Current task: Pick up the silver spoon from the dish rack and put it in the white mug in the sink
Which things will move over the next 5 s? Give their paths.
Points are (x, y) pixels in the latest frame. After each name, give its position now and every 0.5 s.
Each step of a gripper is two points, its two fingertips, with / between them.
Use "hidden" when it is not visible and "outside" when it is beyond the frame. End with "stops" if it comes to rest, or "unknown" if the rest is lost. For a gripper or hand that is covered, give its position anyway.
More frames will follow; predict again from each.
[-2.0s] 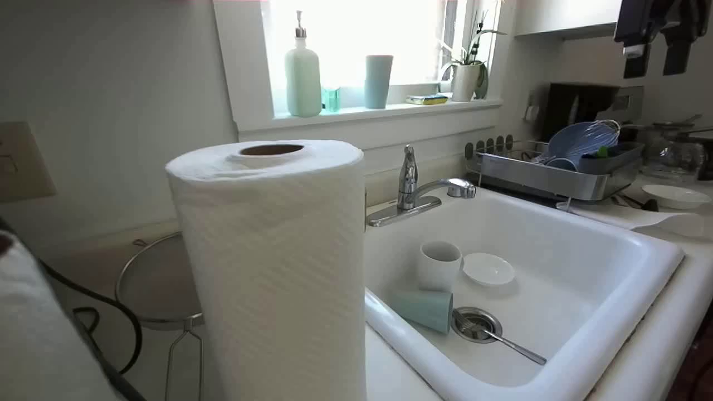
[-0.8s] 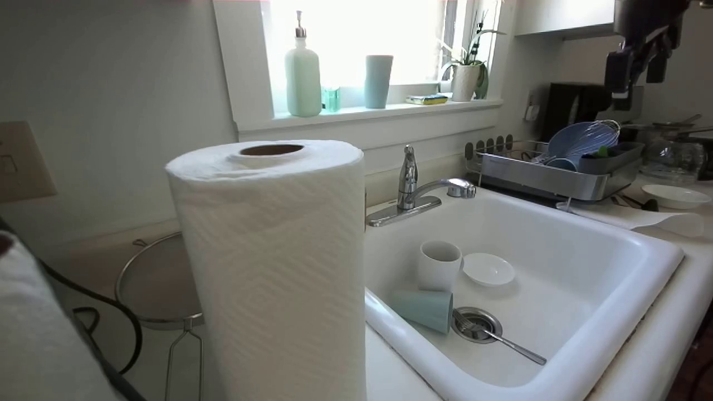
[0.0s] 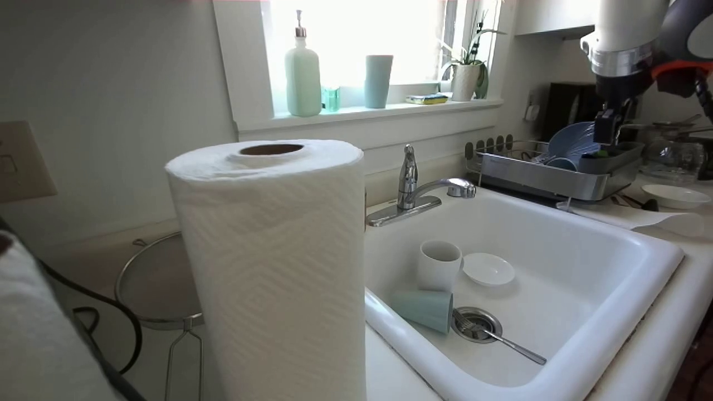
silver spoon: (589, 175) (589, 175) (589, 175) (589, 175) (589, 175) (589, 172) (589, 170) (590, 164) (593, 139) (581, 103) (563, 129)
gripper: (626, 118)/(607, 148) (620, 130)/(600, 158) (608, 142)/(591, 163) (602, 147)/(589, 163) (598, 147)/(588, 159) (594, 151)/(589, 157) (592, 145)/(590, 146) (591, 137)/(590, 138) (595, 112)/(594, 113) (592, 71)/(590, 72) (574, 95)/(573, 96)

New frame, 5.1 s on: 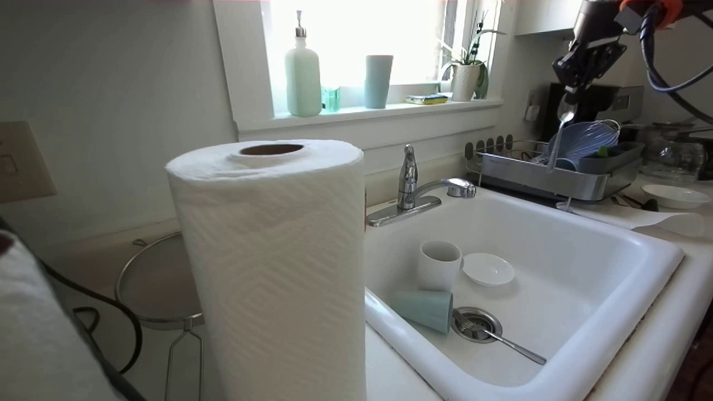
silver spoon: (560, 134) (527, 169) (500, 181) (500, 181) (483, 199) (466, 219) (453, 236) (448, 244) (448, 243) (446, 246) (440, 251)
gripper: (572, 102)/(570, 102) (543, 139)/(541, 139) (518, 151)/(516, 151) (519, 150)/(517, 150) (499, 165)/(497, 165) (479, 192)/(478, 193) (464, 214)/(462, 214) (458, 221)/(457, 221) (458, 220)/(457, 220) (456, 224)/(455, 224) (451, 232)/(449, 232)

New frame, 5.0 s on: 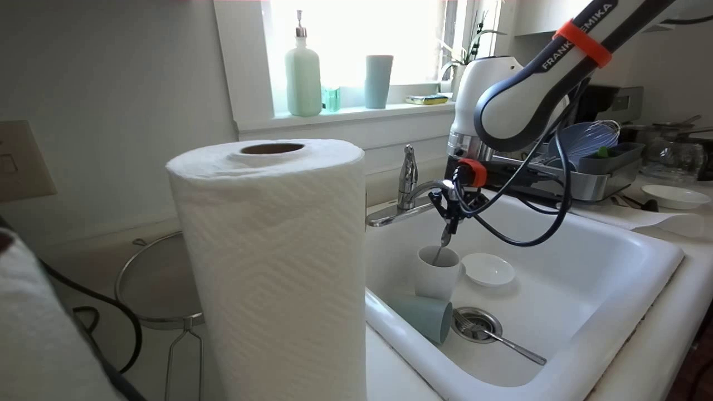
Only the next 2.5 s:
silver spoon: (440, 251) (438, 253) (437, 257) (437, 278) stops
gripper: (451, 232)/(449, 232) (448, 234)/(447, 234) (447, 234)/(446, 234) (456, 235)/(438, 234) (471, 235)/(436, 236) (486, 198)/(453, 198)

